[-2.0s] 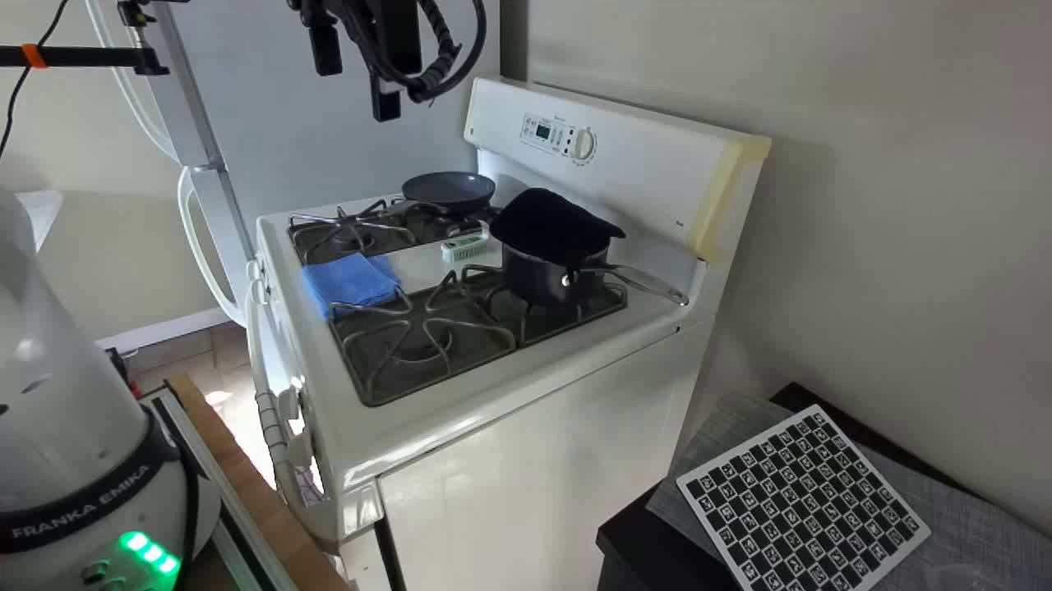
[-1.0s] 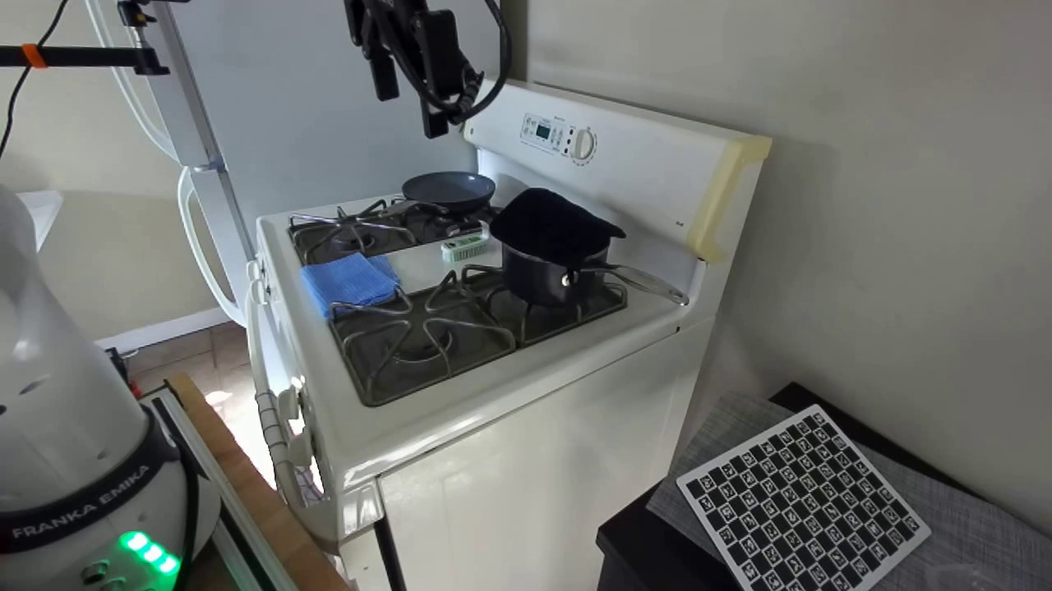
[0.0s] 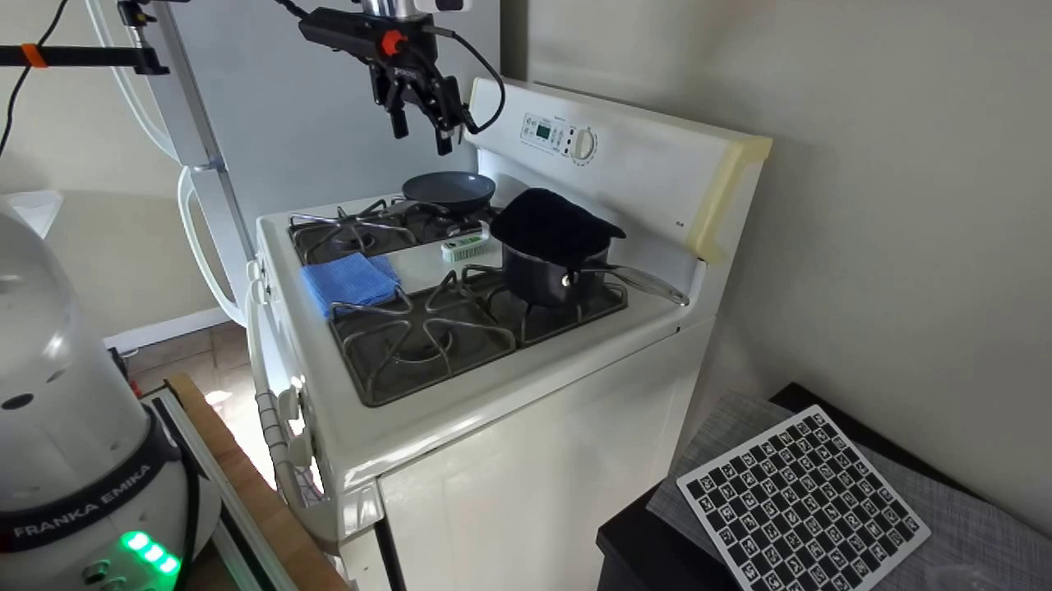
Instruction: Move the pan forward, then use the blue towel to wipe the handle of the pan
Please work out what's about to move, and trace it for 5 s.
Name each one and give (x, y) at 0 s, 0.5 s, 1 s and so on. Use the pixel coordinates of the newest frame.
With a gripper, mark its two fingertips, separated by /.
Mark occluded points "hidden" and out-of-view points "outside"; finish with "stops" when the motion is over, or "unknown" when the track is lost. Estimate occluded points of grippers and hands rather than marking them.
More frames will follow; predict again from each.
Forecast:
dark frying pan: (442, 194) (442, 194) (442, 194) (442, 194) (442, 194) (441, 194) (440, 194) (439, 194) (425, 191) (407, 192) (398, 199)
gripper: (445, 154)/(404, 139) (447, 153)/(406, 139) (440, 174)/(399, 161) (435, 197)/(394, 186) (435, 204)/(396, 194) (423, 209)/(407, 206) (423, 208)/(414, 206) (423, 208)/(414, 206) (409, 209)/(400, 207) (389, 216)/(380, 214) (380, 212)/(371, 210)

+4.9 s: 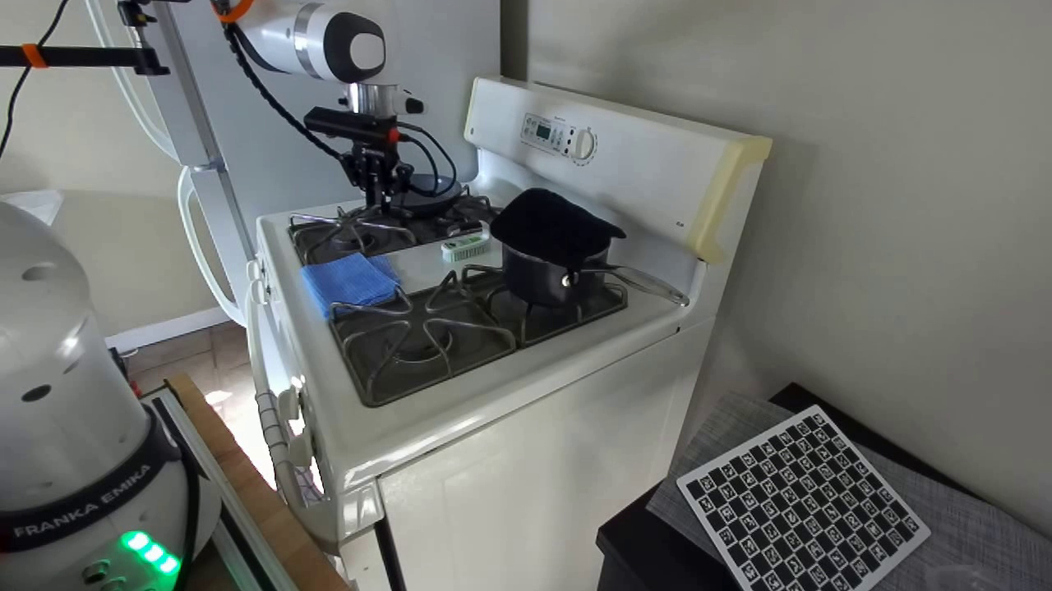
dark frying pan: (403, 199) (387, 200) (370, 202) (358, 205) stops
gripper: (384, 212)/(375, 211) (361, 217)/(352, 215) (345, 218)/(335, 215) (329, 218)/(320, 216) (327, 223)/(317, 220) (330, 223)/(312, 218) (349, 202)/(303, 191) (373, 183)/(319, 175) (381, 189)/(326, 182) (380, 247)/(324, 238) (381, 275)/(325, 270)

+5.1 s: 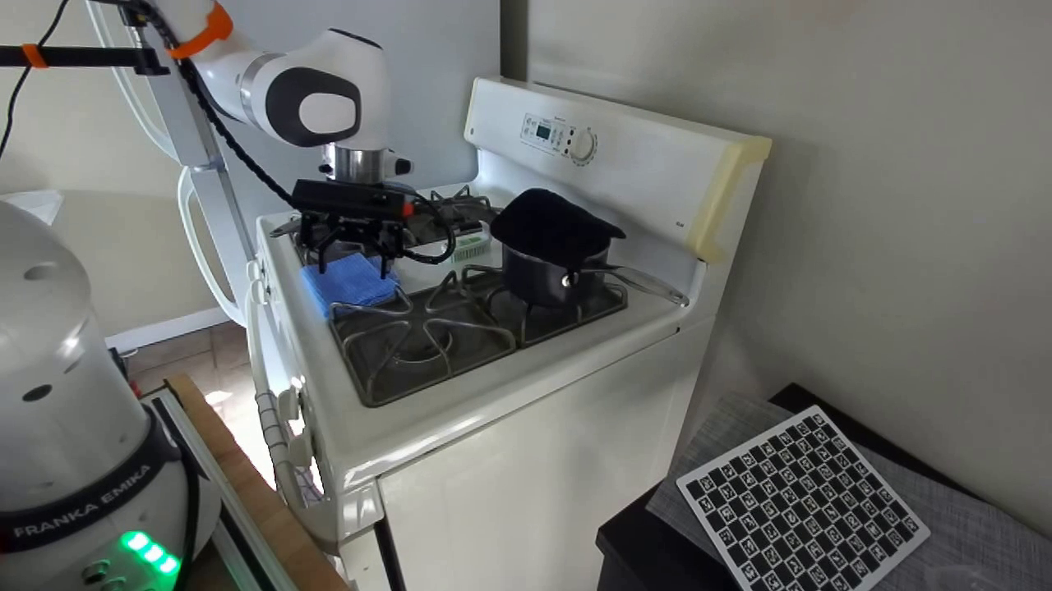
blue towel: (350, 284) (350, 284) (345, 284) (347, 278) (348, 273) (379, 222) (358, 172) (319, 176) (295, 201) (299, 215) (319, 210)
gripper: (382, 277)/(326, 273) (390, 287)/(336, 286) (381, 292)/(358, 292) (371, 290)/(371, 290) (373, 270)/(373, 270) (383, 215)/(383, 215) (366, 163)/(366, 163) (318, 156)/(318, 156) (305, 191)/(305, 191) (322, 216)/(322, 216) (348, 211)/(348, 211)

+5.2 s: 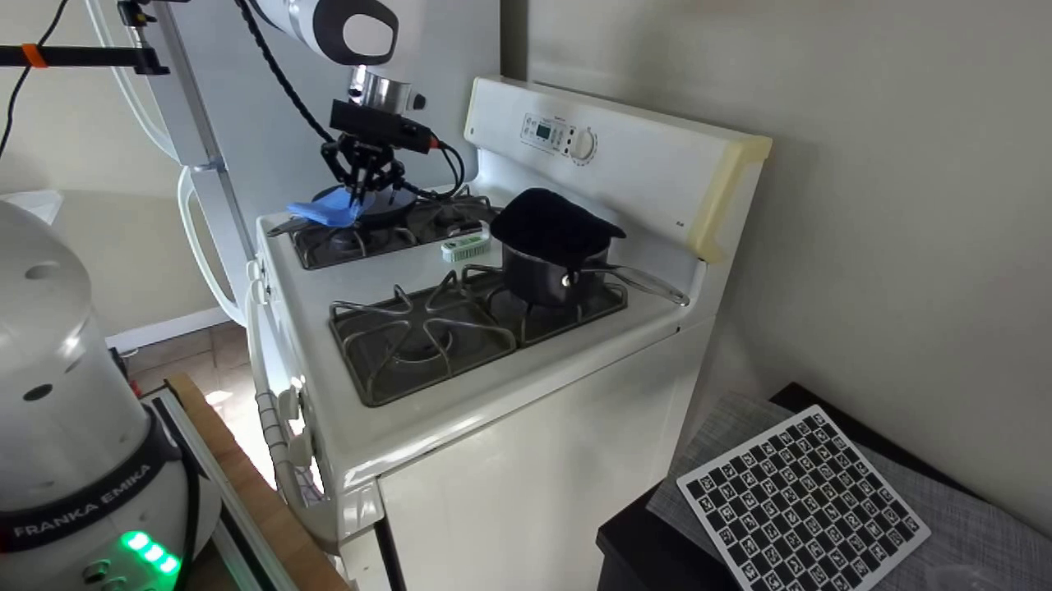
blue towel: (329, 207) (341, 199) (329, 176) (281, 177) (285, 208) (304, 217) (328, 212) (348, 201) (337, 178) (294, 167) (285, 195)
gripper: (356, 208)/(356, 208) (364, 194)/(364, 194) (338, 159)/(338, 159) (292, 164)/(292, 164) (297, 198)/(297, 198) (330, 219)/(330, 219) (356, 215)/(356, 215) (371, 204)/(371, 204) (347, 165)/(347, 165) (304, 148)/(304, 148) (296, 185)/(296, 185)

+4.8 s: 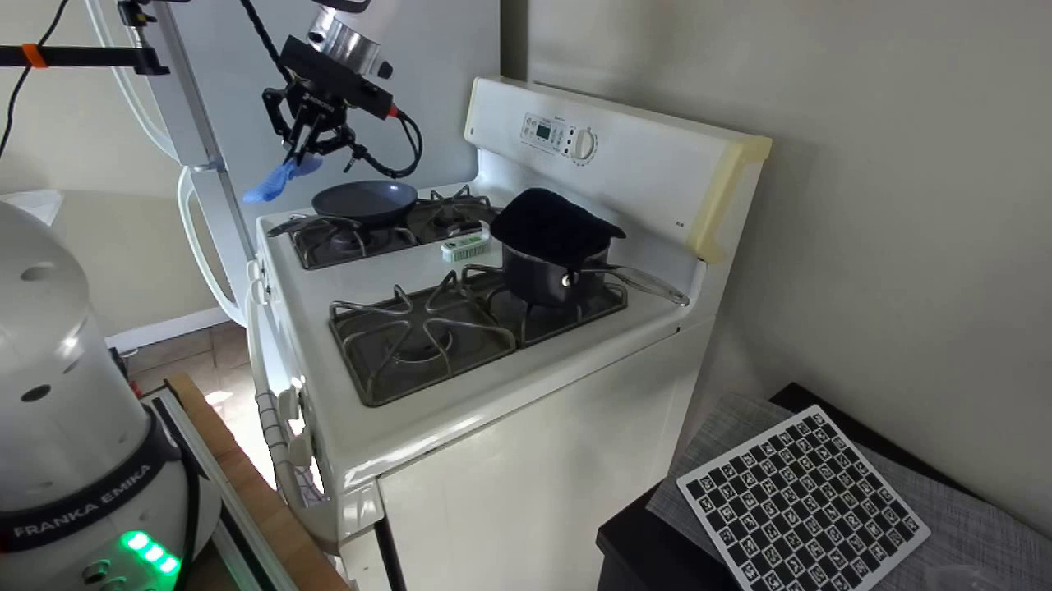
blue towel: (279, 181) (294, 215) (321, 216) (351, 208) (360, 204) (370, 200) (381, 206) (396, 229) (401, 240) (406, 249) (415, 260)
gripper: (292, 168)/(292, 168) (316, 206)/(316, 206) (348, 218)/(348, 218) (372, 209)/(372, 209) (375, 187)/(375, 187) (369, 165)/(369, 165) (381, 196)/(381, 196) (398, 219)/(398, 219) (411, 232)/(411, 232) (407, 246)/(400, 241) (418, 233)/(385, 217)

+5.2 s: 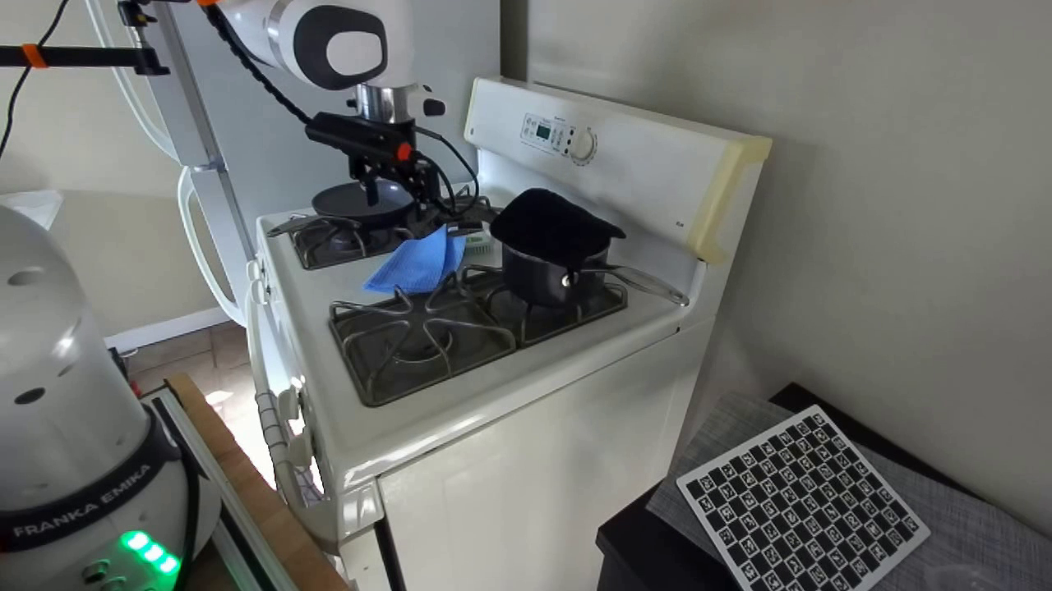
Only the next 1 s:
gripper: (420, 219)/(375, 206) (388, 180)/(339, 174) (373, 152)/(323, 143)

